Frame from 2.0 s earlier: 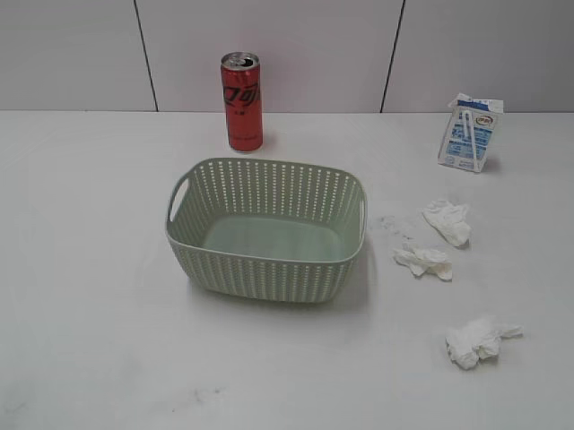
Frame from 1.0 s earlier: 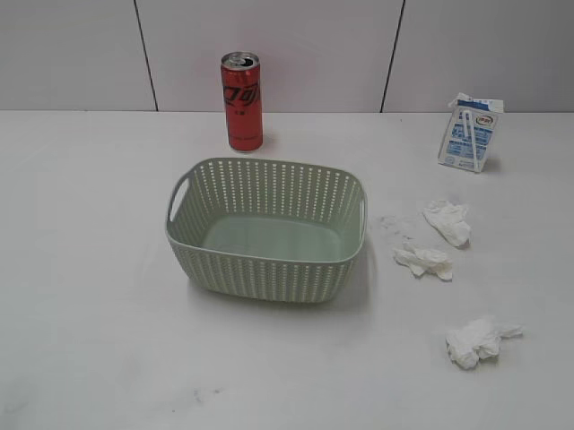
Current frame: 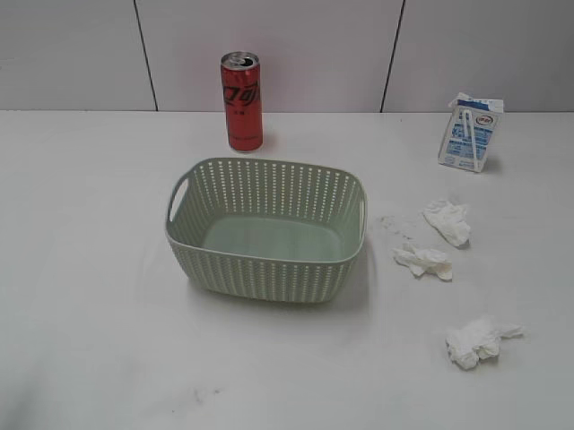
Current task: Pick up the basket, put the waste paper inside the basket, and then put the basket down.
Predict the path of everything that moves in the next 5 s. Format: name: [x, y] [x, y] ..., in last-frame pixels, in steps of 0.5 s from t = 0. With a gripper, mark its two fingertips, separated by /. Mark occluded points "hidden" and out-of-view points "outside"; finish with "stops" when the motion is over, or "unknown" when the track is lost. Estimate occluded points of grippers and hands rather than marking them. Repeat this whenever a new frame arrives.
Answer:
green plastic basket: [266, 229] [266, 229] [266, 229] [266, 229] [260, 236] [261, 212] [236, 224] [232, 237] [238, 229] stops
crumpled white tissue: [480, 342] [480, 342] [480, 342] [480, 342] [480, 342] [480, 342] [480, 342] [480, 342] [480, 342] [480, 345] [415, 267]
robot's left gripper: outside outside/[18, 138] [116, 145]/[168, 154] [164, 202]/[209, 210] [185, 217]/[192, 219] [190, 209]/[190, 209] [154, 209]/[154, 209] [149, 234]/[149, 234] [159, 226]/[159, 226] stops
robot's right gripper: outside outside outside outside outside outside outside [502, 315]/[545, 320] [463, 315]/[503, 312] [453, 342]/[508, 332] [472, 347]/[488, 344]

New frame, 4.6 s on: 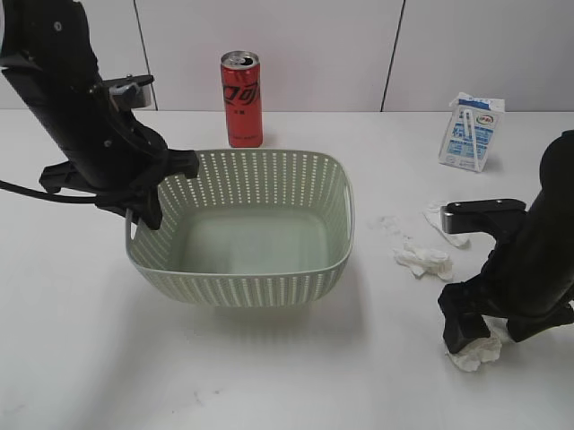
crumpled white tissue: [480, 345] [406, 256] [332, 167] [295, 205] [272, 271] [270, 275] [268, 277] [267, 278] [267, 278] [269, 274] [271, 272]
crumpled white tissue: [423, 262] [423, 262] [423, 262] [423, 262] [423, 262] [423, 262] [425, 262] [425, 260] [423, 242] [349, 169] [291, 193]
robot's right gripper: [452, 345]/[507, 336] [474, 346]/[483, 344] [343, 179]/[349, 177] [255, 208]/[295, 191] [337, 107]/[395, 96] [399, 213]/[454, 227] [396, 262]/[447, 276] [406, 270]/[436, 278] [418, 269]/[421, 270] [341, 152]/[343, 152] [276, 176]/[323, 163]

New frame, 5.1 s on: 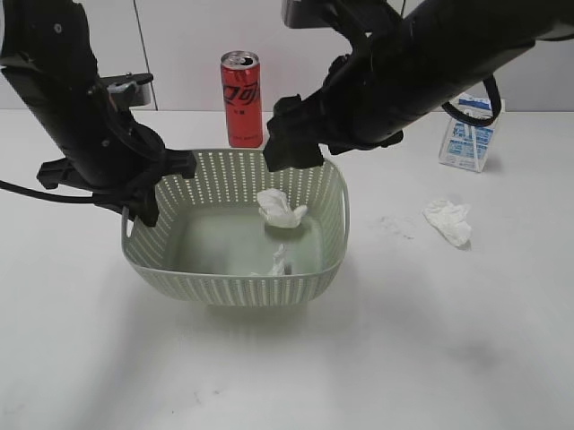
green plastic basket: [235, 228] [236, 227] [236, 226] [237, 226] [237, 225] [238, 223] [238, 220] [238, 218] [238, 218] [238, 217] [245, 209]
crumpled white tissue: [272, 271] [272, 270] [272, 269] [273, 268] [273, 268] [273, 266] [273, 264] [272, 263] [272, 263] [272, 264] [277, 256]
crumpled white tissue: [281, 209] [280, 222] [279, 235] [278, 245] [278, 245] [278, 242] [277, 240] [276, 239] [274, 238] [272, 243] [278, 235]
crumpled white tissue: [448, 222] [448, 222] [449, 222] [449, 221] [425, 198] [322, 107] [310, 124] [276, 167] [227, 226] [198, 257] [204, 249]
robot's left gripper: [156, 223]/[156, 223] [156, 223]/[156, 223] [157, 222]/[157, 222] [157, 221]/[157, 221] [157, 221]/[157, 221] [158, 220]/[159, 219] [159, 215]/[160, 215] [159, 214]/[160, 214] [160, 213]/[160, 213] [159, 213]/[160, 213] [166, 206]/[167, 206]
robot's right gripper: [270, 165]/[322, 152] [431, 114]/[483, 120] [426, 211]/[472, 220] [423, 224]/[454, 229] [432, 220]/[434, 221] [293, 121]/[295, 120] [249, 149]/[289, 135] [258, 174]/[294, 157] [263, 210]/[263, 155] [256, 189]/[265, 138] [400, 102]/[442, 65]

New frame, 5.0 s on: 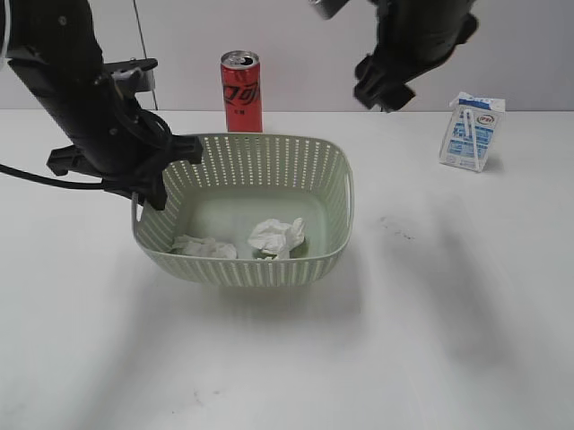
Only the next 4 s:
green plastic basket: [243, 210] [264, 207] [265, 222] stops
crumpled white tissue: [275, 257] [291, 248] hidden hidden hidden hidden hidden hidden hidden
crumpled white tissue: [276, 236] [293, 230] [297, 241] stops
crumpled white tissue: [203, 249] [224, 243] [224, 255] stops
robot's left gripper: [165, 207]/[165, 207] [189, 203]/[190, 203] [174, 228]/[214, 225] [144, 170]/[203, 170] [53, 64]/[114, 65] outside outside outside outside
robot's right gripper: [385, 105]/[424, 65] [540, 89]/outside outside outside outside stops

